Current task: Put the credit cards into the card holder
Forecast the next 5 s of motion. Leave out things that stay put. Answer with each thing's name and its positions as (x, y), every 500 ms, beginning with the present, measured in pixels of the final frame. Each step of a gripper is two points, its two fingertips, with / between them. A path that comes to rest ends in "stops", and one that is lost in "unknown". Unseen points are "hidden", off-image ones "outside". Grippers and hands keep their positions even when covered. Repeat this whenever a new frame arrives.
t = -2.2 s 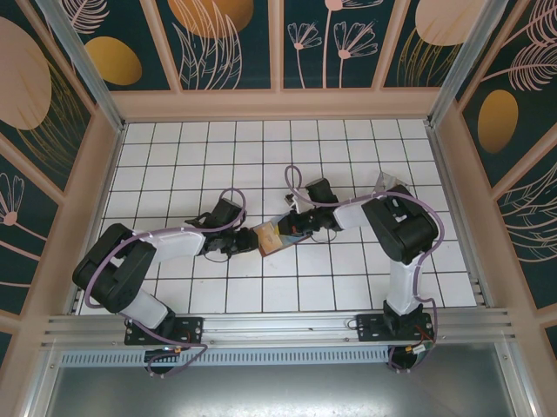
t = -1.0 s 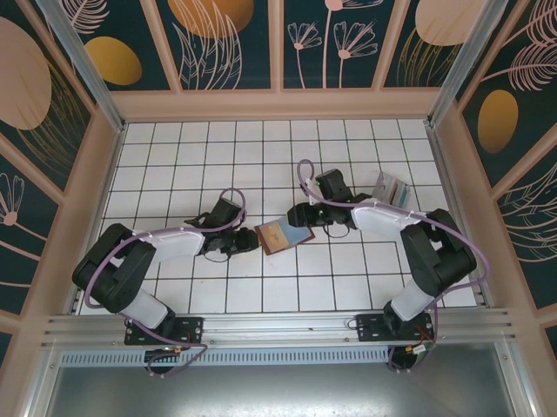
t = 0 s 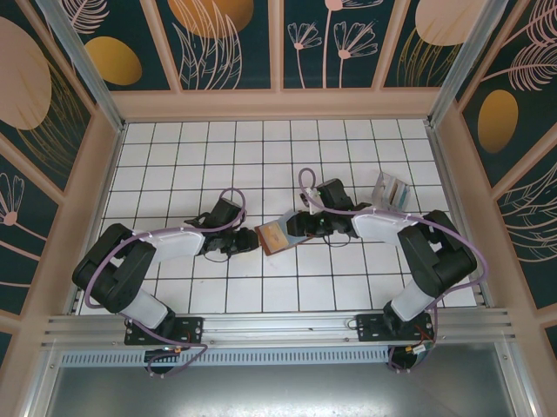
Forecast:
robot's left gripper: (248, 246)/(256, 244) (242, 240)/(254, 237) (227, 232)/(240, 228) (235, 228)/(252, 224) stops
robot's right gripper: (287, 230)/(297, 230) (273, 240)/(282, 240) (272, 243)/(281, 242) (275, 227)/(285, 226) (352, 169)/(372, 176) (384, 186)/(404, 195) (390, 189)/(408, 198) (386, 187)/(404, 196) (394, 189)/(407, 196) (396, 189)/(401, 191) (395, 186)/(396, 186)

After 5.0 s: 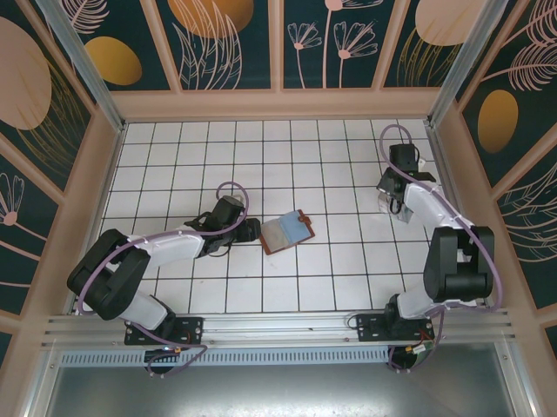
gold credit card: hidden (324, 194) (293, 229) (292, 235) (294, 235) (293, 237) (292, 235) (293, 236) (294, 238) (293, 240) (292, 243)
robot's left gripper: (238, 229)/(256, 227) (238, 234)/(255, 233) (247, 237)/(258, 236) (251, 239)/(261, 238) (253, 240)/(261, 239) (253, 239)/(259, 238) (254, 236)/(257, 236) stops
robot's right gripper: (396, 186)/(396, 186) (325, 193)/(326, 193) (297, 227)/(297, 227) (296, 232)/(297, 232) (302, 229)/(302, 229) (298, 235)/(298, 235) (295, 231)/(296, 231) (294, 234)/(294, 234) (298, 237)/(298, 237) (298, 233)/(298, 233) (295, 240)/(295, 240)

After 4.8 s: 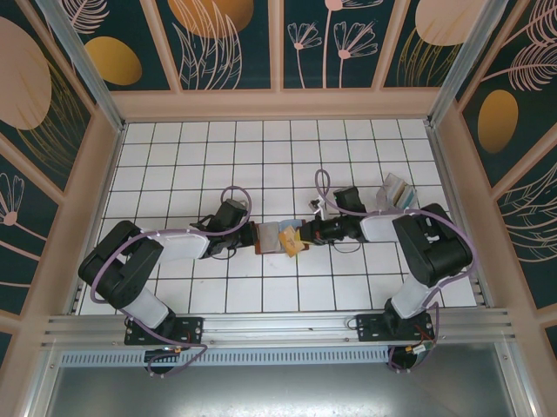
gold credit card: (292, 242) (292, 245) (291, 246) (286, 239) (279, 234) (273, 233) (272, 234) stops
robot's right gripper: (295, 238)/(295, 238) (297, 246)/(297, 246) (294, 242)/(294, 242) (292, 236)/(292, 236) (283, 231)/(283, 231) (280, 230)/(280, 230) (279, 231)/(282, 233) (281, 235)/(282, 235) (276, 235)/(276, 235) (265, 232)/(275, 232) (273, 236)/(283, 235)

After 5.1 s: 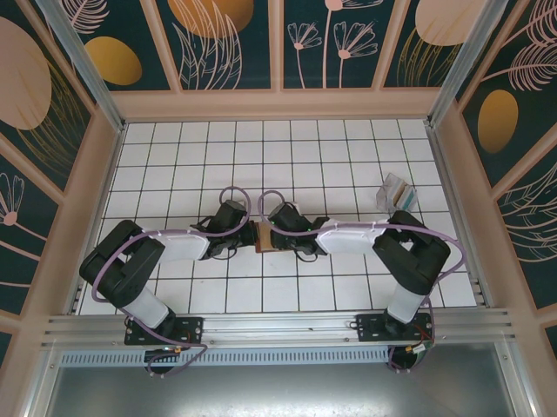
robot's left gripper: (254, 233)/(255, 233) (251, 233)/(256, 232) (246, 236)/(261, 232) (246, 236)/(259, 232) (247, 236)/(259, 231) (249, 234)/(260, 229) (258, 231)/(267, 227) (263, 229)/(271, 226) (264, 227)/(274, 224) (269, 230)/(276, 229) (272, 232)/(276, 232)
robot's right gripper: (277, 236)/(287, 235) (282, 228)/(294, 227) (302, 228)/(319, 229) (295, 226)/(312, 226) (303, 232)/(305, 232) (299, 233)/(300, 233) (288, 232)/(290, 232) (286, 227)/(296, 228) (289, 231)/(302, 233) (288, 231)/(294, 232) (292, 233)/(298, 234)

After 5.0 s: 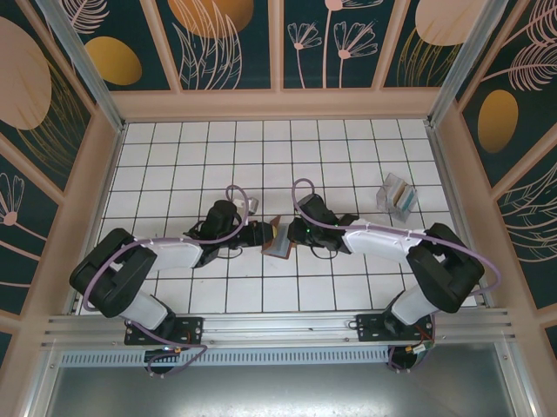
robot's left gripper: (272, 232)/(276, 232) (274, 239)/(279, 238) (272, 238)/(276, 237) (272, 236)/(277, 236) (272, 236)/(277, 235) (262, 233)/(275, 231) (251, 237)/(264, 234) (261, 232)/(270, 231) stops
robot's right gripper: (292, 233)/(297, 234) (288, 234)/(300, 236) (286, 238)/(297, 240) (287, 238)/(296, 239) (290, 234)/(290, 234) (290, 234)/(290, 234) (286, 232)/(287, 232) (287, 230)/(287, 230) (280, 234)/(280, 234) stops

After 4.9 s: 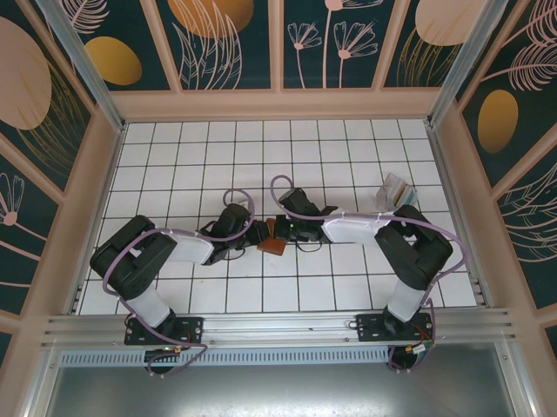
robot's right gripper: (277, 233)/(277, 233) (275, 231)/(275, 231) (287, 226)/(288, 226) (281, 229)/(286, 229) (285, 229)/(285, 229) (280, 230)/(280, 230) stops

